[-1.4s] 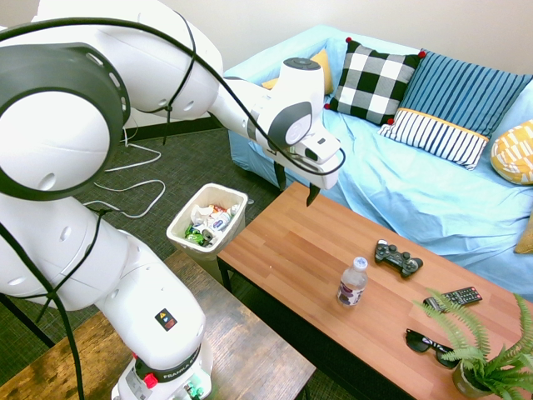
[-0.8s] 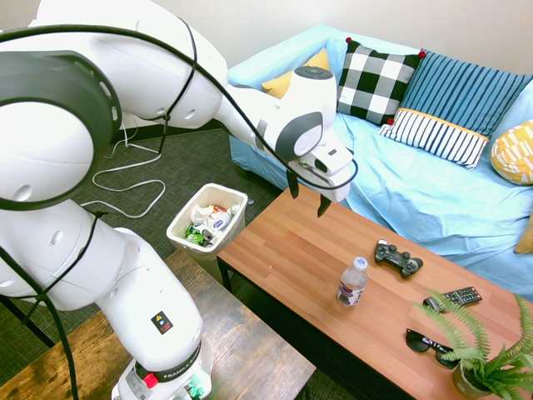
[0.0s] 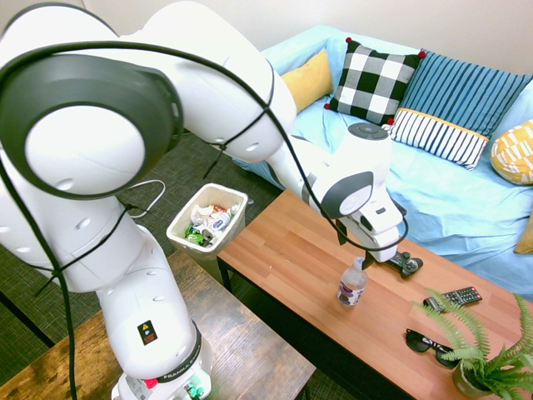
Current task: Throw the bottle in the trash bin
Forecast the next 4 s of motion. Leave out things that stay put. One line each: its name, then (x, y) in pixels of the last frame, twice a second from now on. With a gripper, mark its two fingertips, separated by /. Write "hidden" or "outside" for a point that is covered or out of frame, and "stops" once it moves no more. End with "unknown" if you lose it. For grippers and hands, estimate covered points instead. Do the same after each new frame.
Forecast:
clear plastic bottle with purple label: (353, 283) (353, 283) (353, 283) (354, 284) (355, 264) (306, 192) (235, 171) (206, 181) (208, 186)
gripper: (366, 266)/(346, 243) (368, 278)/(350, 256) (366, 281)/(348, 259) (366, 281)/(351, 263) (364, 263)/(356, 254) (312, 180)/(304, 174) (232, 153)/(225, 149) (201, 169)/(195, 166) (204, 172)/(199, 170)

